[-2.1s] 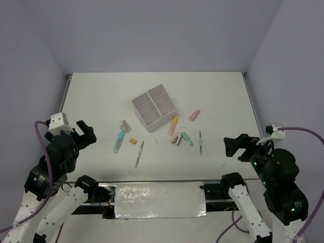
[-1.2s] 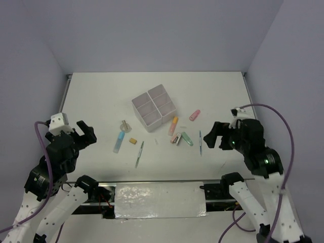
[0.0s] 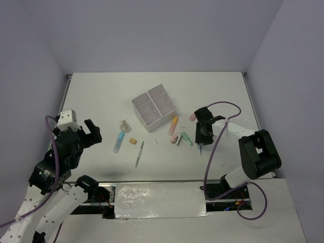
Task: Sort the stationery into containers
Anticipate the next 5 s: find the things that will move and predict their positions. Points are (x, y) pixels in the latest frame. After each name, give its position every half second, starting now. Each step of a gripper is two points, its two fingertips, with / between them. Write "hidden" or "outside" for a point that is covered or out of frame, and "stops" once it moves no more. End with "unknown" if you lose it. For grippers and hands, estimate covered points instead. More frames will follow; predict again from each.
blue pen: (200, 143) (201, 141) (202, 135) (203, 132) (205, 136) (205, 137) (205, 137) (202, 140) (184, 147) (160, 156) (157, 148)
clear pen cap: (156, 141) (156, 141) (156, 141) (156, 141) hidden hidden hidden hidden hidden (153, 119) (154, 119)
robot's left gripper: (79, 132)/(98, 127) (80, 131)/(99, 127) (96, 127)/(114, 124) (137, 136)/(149, 134) (147, 137)/(157, 134) (149, 141)/(157, 138) (153, 141)/(157, 140) (154, 141)/(156, 141) (155, 128)/(157, 127) (151, 117)/(152, 117) (153, 116)/(153, 117)
robot's right gripper: (198, 143)/(204, 144) (200, 142)/(200, 142) (202, 137)/(202, 137) (204, 133)/(204, 133) (206, 136)/(206, 136) (205, 136)/(205, 136) (205, 137)/(205, 137) (204, 139)/(204, 139) (183, 150)/(183, 150) (158, 158)/(158, 158) (156, 147)/(156, 147)

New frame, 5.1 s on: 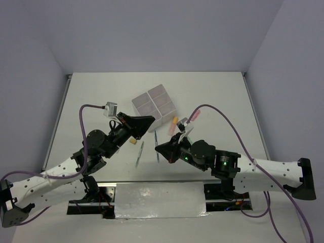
blue pen: (157, 146) (158, 145) (159, 144) (160, 143) (160, 141) (159, 139) (158, 138) (159, 139) (160, 141) (160, 145) (159, 145)
clear pen cap: (154, 119) (156, 120) (157, 121) (159, 123) (159, 123) (157, 123) (155, 123) (157, 123) (158, 126) (158, 130) (157, 130)
robot's left gripper: (153, 117)/(154, 117) (155, 118)/(156, 119) (156, 119)/(157, 119) (157, 120)/(158, 120) (158, 121)/(159, 121) (158, 121)/(160, 122) (157, 118)/(162, 123) (164, 126)/(165, 127) (167, 131)/(168, 133) (167, 136)/(167, 137) (163, 126)/(168, 135)
robot's right gripper: (156, 146)/(156, 146) (158, 144)/(158, 144) (159, 143)/(159, 143) (159, 142)/(159, 142) (160, 141)/(160, 141) (159, 137)/(159, 137) (156, 138)/(156, 138) (159, 136)/(159, 136) (155, 142)/(160, 136) (155, 144)/(155, 144) (154, 145)/(155, 143)

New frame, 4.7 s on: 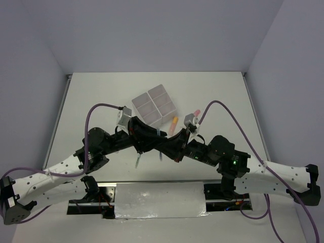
blue pen: (159, 145) (159, 144) (159, 144) (158, 138) (154, 132) (152, 133) (146, 134) (148, 122) (150, 115) hidden (151, 100)
clear pen cap: (158, 131) (156, 130) (156, 129) (154, 124) (152, 120) (150, 120) hidden hidden hidden hidden hidden
robot's left gripper: (167, 134)/(167, 138) (160, 124)/(165, 132) (159, 124)/(161, 127) (161, 124)/(161, 124) (156, 115)/(157, 115) (156, 116)/(156, 116) (157, 115)/(158, 115) (132, 111)/(147, 113) (94, 125)/(113, 122) (101, 132)/(120, 135) (102, 132)/(121, 135)
robot's right gripper: (154, 144)/(155, 144) (154, 144)/(155, 143) (153, 145)/(154, 143) (155, 140)/(156, 139) (149, 131)/(150, 129) (151, 131)/(151, 130) (143, 129)/(144, 128) (143, 123)/(144, 122) (148, 101)/(149, 100) (143, 90)/(144, 90) (138, 96)/(148, 92)

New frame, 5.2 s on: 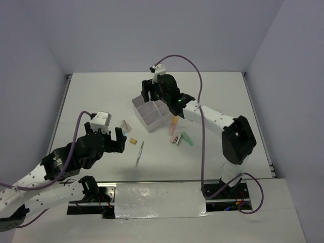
robot's left gripper: (108, 133)/(126, 137) (119, 140)/(136, 144) (121, 143)/(137, 150) (125, 145)/(140, 153) (125, 145)/(140, 153) (124, 145)/(139, 152) (125, 145)/(140, 153) (124, 144)/(140, 152) (133, 147)/(149, 153) (133, 148)/(142, 151) (135, 153)/(141, 155)
robot's right gripper: (142, 92)/(154, 87) (176, 106)/(188, 105) (180, 121)/(190, 115) (180, 126)/(187, 121) (181, 127)/(185, 123) (182, 128)/(185, 125) (182, 128)/(185, 125) (184, 127)/(184, 126) (191, 111)/(192, 110) (193, 112)/(193, 112) (191, 113)/(192, 113)

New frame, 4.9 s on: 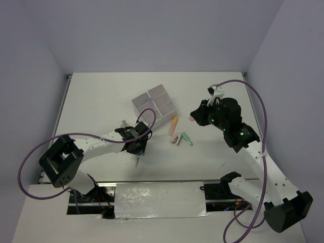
green pen: (140, 154) (139, 152) (157, 142) (160, 144) (159, 147) (158, 147) (157, 147) stops
clear pen cap: hidden hidden hidden (166, 121) (163, 122) (161, 124) (159, 126) (158, 128) (158, 129) stops
robot's left gripper: (135, 152)/(142, 153) (141, 153)/(141, 153) (157, 143)/(157, 143) (160, 146)/(160, 146) (159, 148)/(159, 148) (158, 149)/(158, 149) (157, 148)/(157, 148) (156, 148)/(156, 148) stops
robot's right gripper: (192, 113)/(192, 113) (188, 116)/(189, 116) (179, 118)/(180, 118) (167, 118)/(167, 117) (163, 120)/(163, 120) (162, 121)/(162, 121) (159, 124)/(160, 123) (159, 125)/(159, 124) (157, 126)/(158, 125) (156, 127)/(157, 127) (157, 128)/(157, 128)

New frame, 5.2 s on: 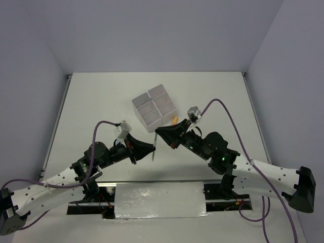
green pen: (154, 145) (154, 143) (153, 141) (154, 142) (156, 145) (157, 146) (155, 146) (154, 147) (150, 146) (148, 144) (150, 138)
robot's left gripper: (155, 147)/(155, 147) (154, 144)/(154, 144) (154, 142)/(154, 142) (158, 140)/(158, 140) (160, 146)/(160, 146) (161, 149)/(161, 149) (159, 149)/(159, 149) (157, 148)/(157, 148) (154, 146)/(154, 146) (151, 145)/(151, 145) (155, 137)/(155, 137)
robot's right gripper: (156, 129)/(157, 128) (154, 130)/(156, 128) (153, 134)/(153, 133) (152, 134)/(152, 134) (154, 137)/(159, 128) (155, 131)/(156, 129) (154, 132)/(154, 132) (154, 133)/(154, 133) (151, 131)/(151, 131) (148, 130)/(148, 130) (144, 128)/(148, 124)

